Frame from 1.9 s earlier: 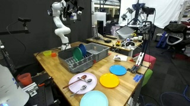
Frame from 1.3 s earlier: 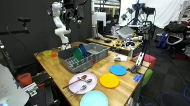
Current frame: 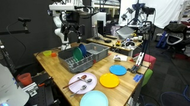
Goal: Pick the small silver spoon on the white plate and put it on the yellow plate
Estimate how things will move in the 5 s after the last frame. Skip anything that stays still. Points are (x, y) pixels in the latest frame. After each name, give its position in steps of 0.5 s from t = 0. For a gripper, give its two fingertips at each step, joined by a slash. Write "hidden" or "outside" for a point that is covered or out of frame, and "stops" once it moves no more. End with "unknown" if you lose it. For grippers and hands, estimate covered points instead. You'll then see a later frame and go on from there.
gripper: (78, 43)/(66, 41) (78, 50)/(67, 47) (76, 62)/(64, 59) (75, 64)/(63, 61) (74, 68)/(63, 64) (72, 79)/(62, 74) (71, 84)/(61, 79) (72, 85)/(63, 79) (74, 91)/(64, 85) (74, 96)/(65, 90) (73, 99)/(64, 94)

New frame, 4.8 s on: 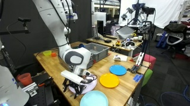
small silver spoon: (79, 90) (79, 90) (79, 90) (79, 90) (79, 91) (79, 90) (82, 86) (85, 78) (88, 68) (93, 62) (98, 61)
gripper: (75, 98)/(65, 92) (73, 100)/(64, 94) (76, 99)/(66, 93) (76, 98)/(69, 94) (74, 97)/(72, 96) (74, 97)/(72, 96) (78, 93)/(76, 92) (81, 85)/(80, 84) (84, 75)/(82, 74) (89, 66)/(88, 64) (94, 67)/(93, 66)

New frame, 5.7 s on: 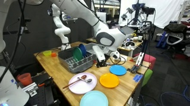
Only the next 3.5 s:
small silver spoon: (103, 64) (104, 65) (104, 68) (107, 73) hidden hidden hidden hidden
gripper: (98, 67)/(97, 66) (98, 68)/(97, 66) (98, 70)/(97, 68) (101, 74)/(101, 72) (100, 75)/(100, 74) (99, 74)/(100, 72) (100, 75)/(103, 69) (99, 76)/(104, 68)

